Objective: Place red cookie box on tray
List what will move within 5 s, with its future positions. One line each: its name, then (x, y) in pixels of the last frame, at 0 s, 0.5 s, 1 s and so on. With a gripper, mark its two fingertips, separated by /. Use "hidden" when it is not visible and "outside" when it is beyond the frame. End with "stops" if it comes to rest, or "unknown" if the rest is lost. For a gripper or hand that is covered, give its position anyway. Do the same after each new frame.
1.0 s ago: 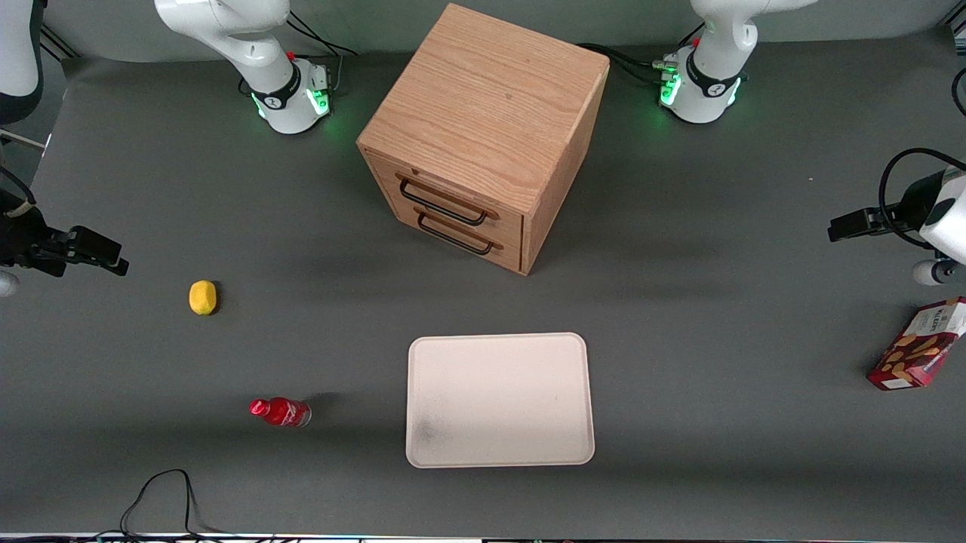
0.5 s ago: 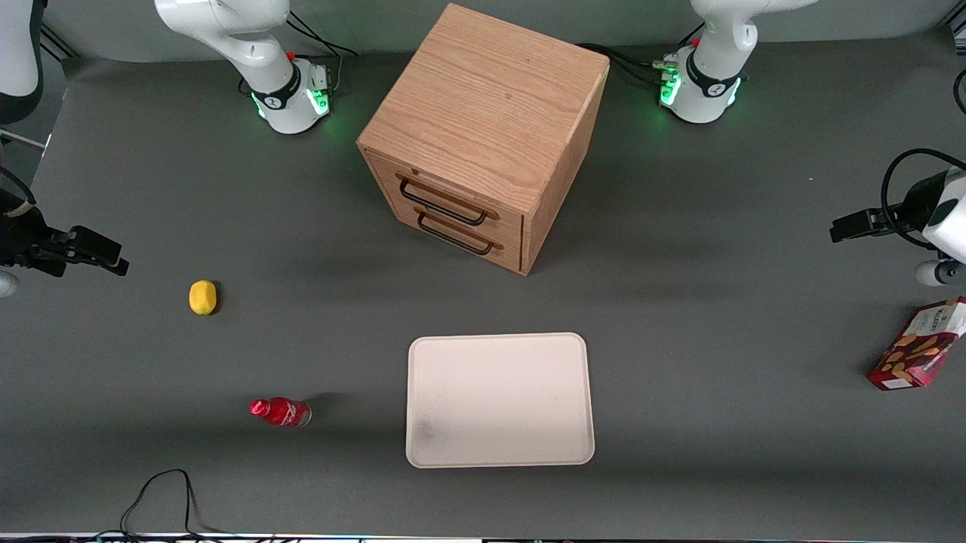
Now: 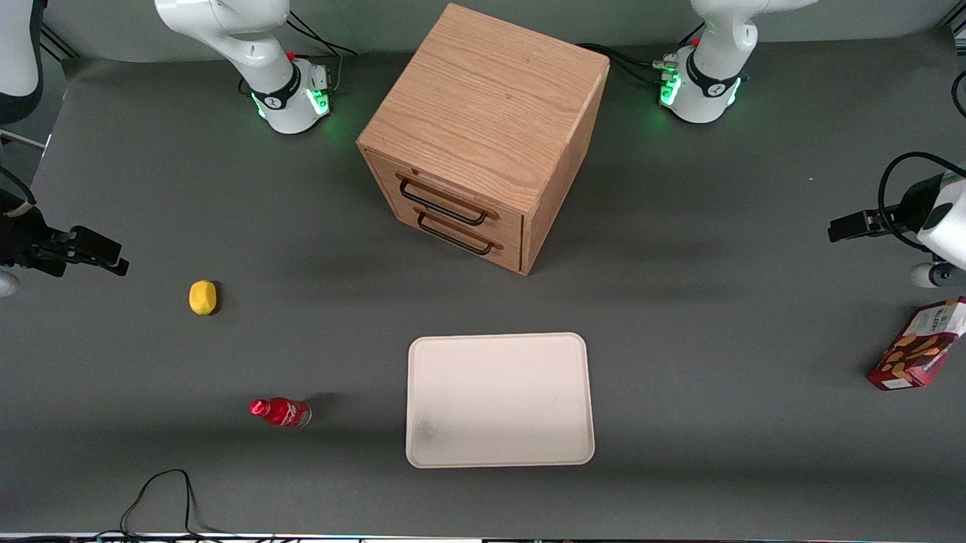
red cookie box: (921, 344) (921, 344) (921, 344) (921, 344) (921, 344) (921, 344) (921, 342) (921, 337) (921, 332) (930, 298) (944, 243)
gripper: (832, 236)/(892, 228) (853, 240)/(916, 233) (956, 253)/outside outside outside (954, 329)/outside (916, 331)/(953, 359) (921, 342)/(929, 348) (923, 343)/(925, 344) (959, 312)/(961, 313) outside

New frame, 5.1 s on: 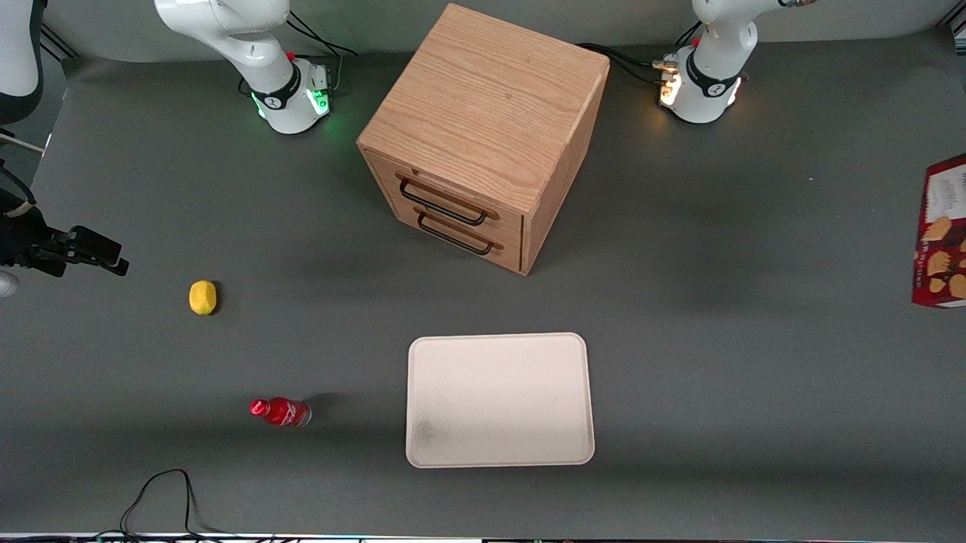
red cookie box: (948, 231) (797, 287) (662, 342) (603, 383) (578, 383) (568, 385) stops
gripper: outside (802, 266)/(805, 266) (659, 356)/(662, 356) (602, 387)/(604, 387) (576, 386)/(578, 386) (568, 388)/(570, 388) (569, 391)/(573, 391) (556, 391)/(592, 389) (605, 357)/(653, 354) (725, 276)/(779, 276) (844, 206)/(903, 202)

